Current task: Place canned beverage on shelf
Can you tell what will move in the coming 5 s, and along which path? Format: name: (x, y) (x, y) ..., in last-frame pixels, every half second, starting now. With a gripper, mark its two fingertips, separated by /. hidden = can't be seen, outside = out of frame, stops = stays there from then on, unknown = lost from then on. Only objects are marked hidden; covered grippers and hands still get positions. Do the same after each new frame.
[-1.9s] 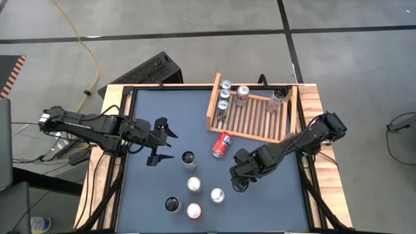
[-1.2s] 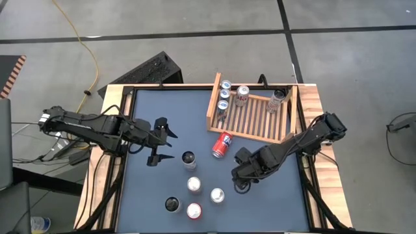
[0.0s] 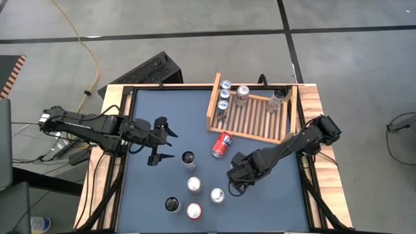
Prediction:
red soda can: hidden hidden (257, 118) (257, 104) (257, 101) (256, 98) (256, 96) (256, 98) (258, 99) stops
robot's left gripper: (178, 137)/(175, 156) (178, 137)/(175, 156) (178, 136)/(176, 154) (178, 134)/(176, 152) (178, 131)/(177, 149) (178, 130)/(177, 149) stops
robot's right gripper: (244, 179)/(251, 172) (251, 172)/(256, 165) (261, 138)/(264, 130) (262, 104)/(263, 97) (261, 100)/(261, 93) (259, 96)/(260, 89) (260, 95)/(260, 89) (261, 99)/(262, 92) stops

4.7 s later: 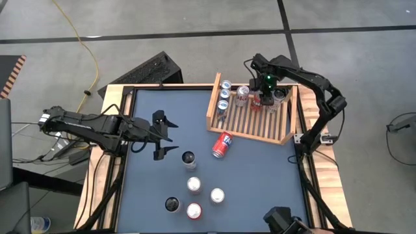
robot's right gripper: (261, 100)/(261, 93) (262, 100)/(261, 93) (262, 100)/(260, 92) (261, 100)/(259, 91) (261, 100)/(259, 91) (260, 101)/(259, 91) (260, 99)/(258, 87) (254, 103)/(255, 91) (256, 99)/(256, 99) (258, 101)/(258, 100) (253, 101)/(253, 101)

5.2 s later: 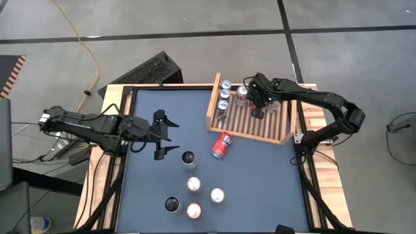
robot's left gripper: (180, 127)/(180, 146) (180, 127)/(180, 146) (180, 132)/(179, 151) (180, 135)/(178, 154) stops
robot's right gripper: (254, 102)/(254, 102) (255, 102)/(255, 102) (240, 134)/(240, 131) (229, 148)/(225, 137) (227, 148)/(220, 139) (228, 148)/(222, 139) (231, 145)/(228, 139) (236, 151)/(234, 146) (236, 148)/(233, 136) (236, 150)/(230, 139) (235, 150)/(230, 141)

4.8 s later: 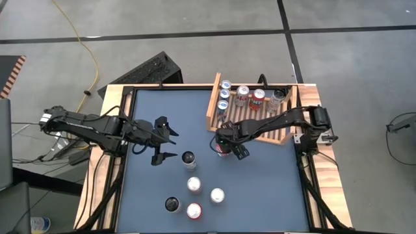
red soda can: (224, 144) (232, 144) (239, 145) (241, 149) (239, 151) (236, 152) (235, 151) stops
robot's left gripper: (179, 136)/(178, 154) (179, 136)/(178, 154) (179, 136)/(178, 154) (180, 135)/(179, 153) (180, 133)/(180, 151) (190, 139)/(188, 157) (222, 144)/(215, 162) (230, 137)/(228, 148) (231, 137)/(230, 142) (230, 141)/(230, 141) (231, 141)/(229, 150)
robot's right gripper: (234, 151)/(228, 140) (238, 146)/(234, 138) (245, 142)/(237, 139) (246, 142)/(238, 146) (242, 149)/(234, 152) (242, 144)/(233, 148) (240, 143)/(231, 146) stops

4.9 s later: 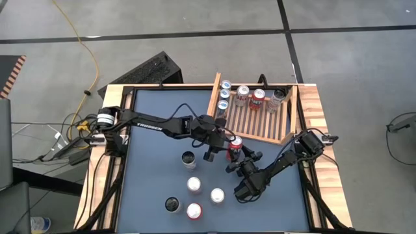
red soda can: (234, 149) (235, 150) (236, 150) (233, 151) (233, 155) (233, 156) (233, 156) (224, 153) (216, 150) (210, 147) (211, 150)
robot's left gripper: (231, 142)/(229, 148) (231, 130)/(230, 143) (231, 143)/(226, 153) (231, 137)/(227, 146) (234, 141)/(230, 149) (230, 142)/(227, 150) (229, 141)/(226, 148) (229, 140)/(226, 147) (214, 138)/(214, 149) (199, 136)/(199, 151) (205, 138)/(208, 150)
robot's right gripper: (239, 144)/(229, 148) (239, 145)/(230, 149) (239, 145)/(230, 150) (237, 147)/(229, 152) (236, 149)/(227, 154) (235, 149)/(227, 154) (236, 150)/(227, 155) (236, 150)/(228, 156) (229, 168)/(226, 169) (230, 173)/(234, 167) (261, 172)/(262, 171)

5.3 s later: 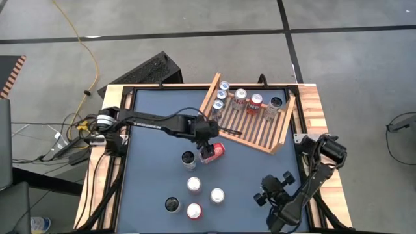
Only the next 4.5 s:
red soda can: (212, 152) (212, 153) (212, 153) (213, 153) (224, 150) (216, 153) (197, 163) (187, 172) stops
robot's left gripper: (209, 133)/(213, 146) (211, 138)/(214, 152) (211, 145)/(214, 157) (212, 149)/(215, 159) (222, 150)/(224, 161) (226, 152)/(221, 165) (202, 168)/(188, 177) (195, 176)/(179, 182) (192, 178)/(176, 182) (190, 181)/(175, 184)
robot's right gripper: (264, 177)/(266, 176) (258, 180)/(261, 178) (253, 181)/(259, 175) (251, 182)/(257, 176) (247, 181)/(252, 176) (244, 184)/(249, 178) (242, 175)/(247, 167) (230, 187)/(227, 168) (205, 185)/(198, 169) (200, 186)/(193, 171)

